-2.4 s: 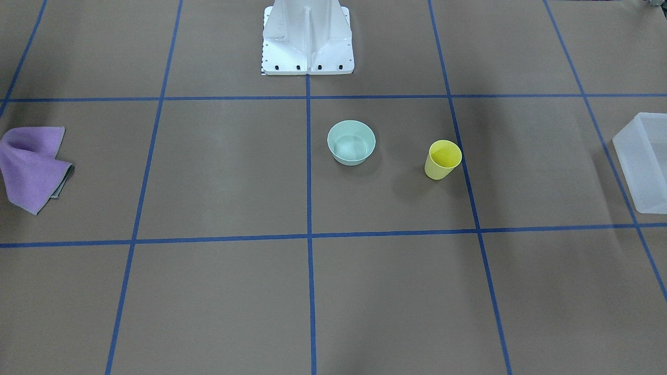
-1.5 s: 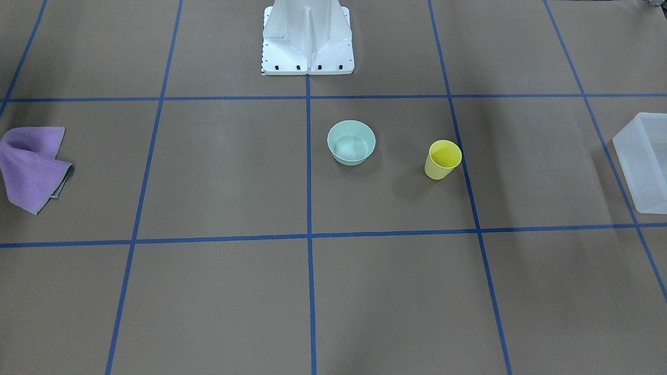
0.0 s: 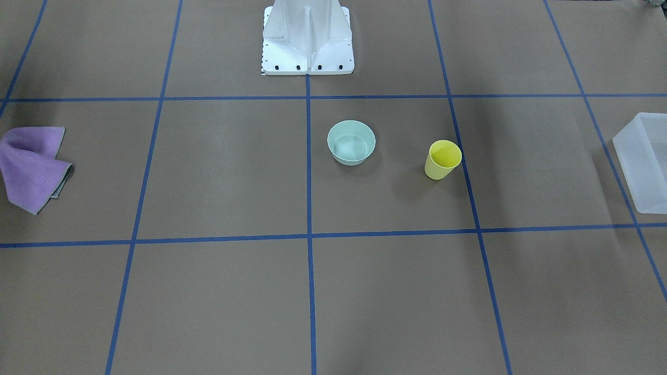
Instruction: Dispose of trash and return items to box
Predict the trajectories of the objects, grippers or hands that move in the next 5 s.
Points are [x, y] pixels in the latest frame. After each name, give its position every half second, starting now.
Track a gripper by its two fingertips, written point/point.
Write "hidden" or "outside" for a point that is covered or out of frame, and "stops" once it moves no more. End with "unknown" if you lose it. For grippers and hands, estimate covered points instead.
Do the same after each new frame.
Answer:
yellow cup: [443, 159] [443, 159] [443, 159] [443, 159] [443, 159] [443, 159] [436, 160] [445, 161] [473, 161] [500, 161] hidden
robot's left gripper: outside outside [608, 160]/[574, 165] [531, 158]/[500, 162] [491, 147]/[461, 151] [473, 147]/[444, 151] [457, 154]/[446, 156] [440, 153]/[439, 153] [447, 146]/[446, 146] [504, 155]/[503, 155] [618, 164]/[617, 164]
robot's right gripper: outside outside outside outside outside outside outside outside outside [25, 152]/outside [41, 150]/[2, 163]

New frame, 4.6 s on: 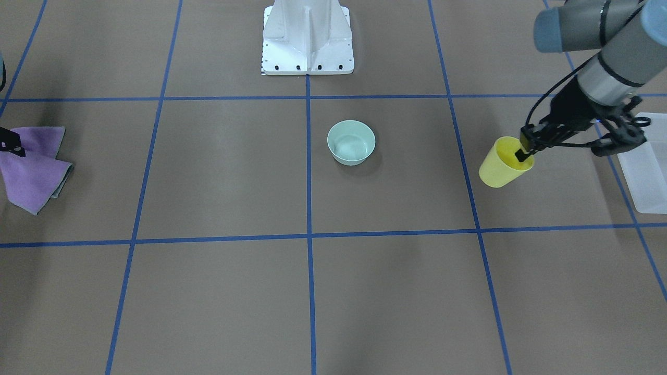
yellow cup: [505, 161] hidden hidden hidden hidden hidden hidden hidden [665, 166] stops
purple cloth: [33, 167] [34, 167] [34, 167] [30, 165] [14, 155] [2, 138] hidden hidden hidden hidden hidden
robot's left gripper: [521, 157]/[520, 157] [640, 166]/[639, 166] outside outside outside outside outside outside outside outside outside
robot's right gripper: [32, 152]/outside [40, 148]/[1, 161] [33, 143]/[1, 153] [24, 148]/[21, 148] [6, 142]/[4, 142] outside outside outside outside outside outside

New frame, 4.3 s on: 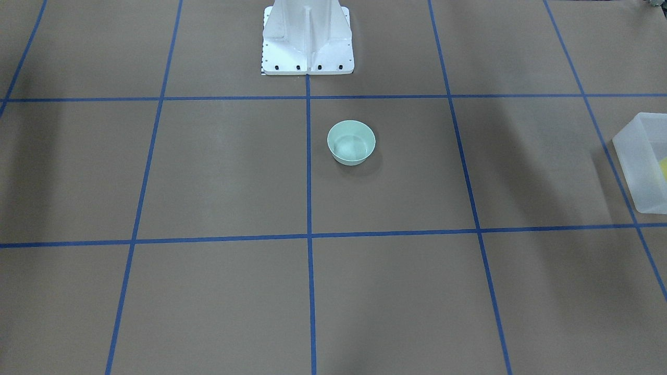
mint green bowl: [351, 143] [351, 143] [351, 143] [351, 143] [351, 143] [351, 143] [351, 143] [351, 143] [351, 143] [346, 140] [379, 143]
robot's left gripper: outside outside outside outside [641, 158]/[605, 165] [502, 145]/[467, 155] [428, 137]/[395, 146] [401, 138]/[370, 145] [390, 130]/[361, 137] [371, 134]/[362, 136] [361, 128]/[360, 128]

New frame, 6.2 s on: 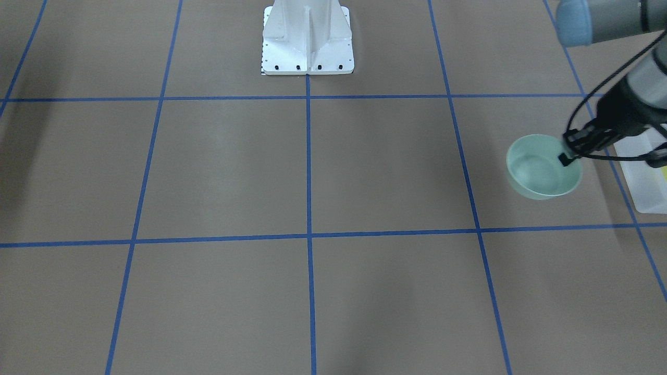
mint green bowl: [544, 167] [653, 167] hidden hidden hidden hidden hidden hidden hidden hidden hidden
robot's left gripper: [565, 161]/[564, 161] outside outside outside outside outside outside outside outside outside outside

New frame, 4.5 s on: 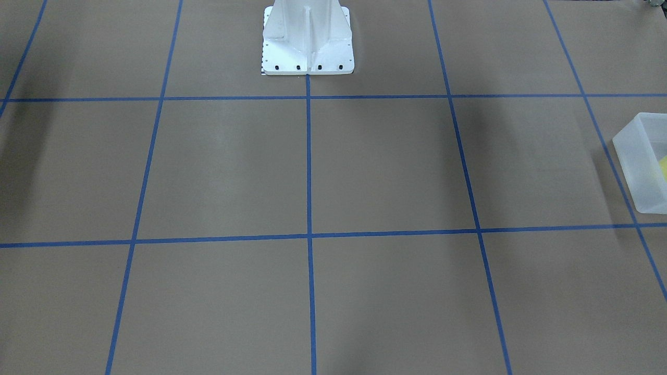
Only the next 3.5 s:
robot's left gripper: outside outside outside/[665, 140] outside outside stops

